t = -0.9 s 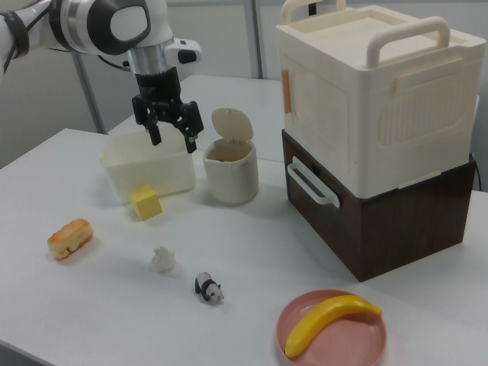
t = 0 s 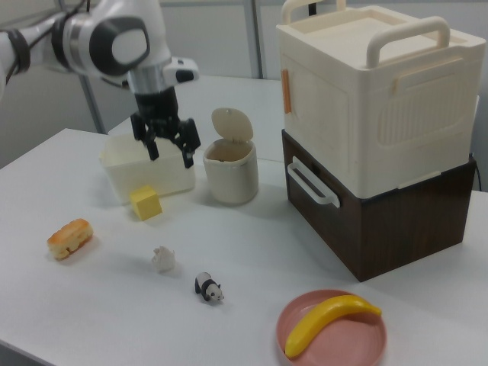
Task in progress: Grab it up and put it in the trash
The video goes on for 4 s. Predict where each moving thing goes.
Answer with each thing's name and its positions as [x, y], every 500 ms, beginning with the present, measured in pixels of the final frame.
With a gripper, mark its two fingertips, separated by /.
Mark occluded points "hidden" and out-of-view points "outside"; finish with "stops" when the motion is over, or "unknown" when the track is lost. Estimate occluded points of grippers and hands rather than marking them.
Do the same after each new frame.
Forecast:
crumpled white paper ball: [163, 259] [163, 259] [163, 259] [169, 238] [180, 199] [190, 161] [213, 130] hidden hidden
black robot gripper: [154, 159]/[188, 167] [151, 197]/[184, 205] [147, 235]/[180, 243] [153, 231]/[183, 239] [167, 194]/[191, 202] [181, 158]/[199, 166] [203, 128]/[221, 134] [200, 137]/[227, 141] [198, 142]/[230, 145]

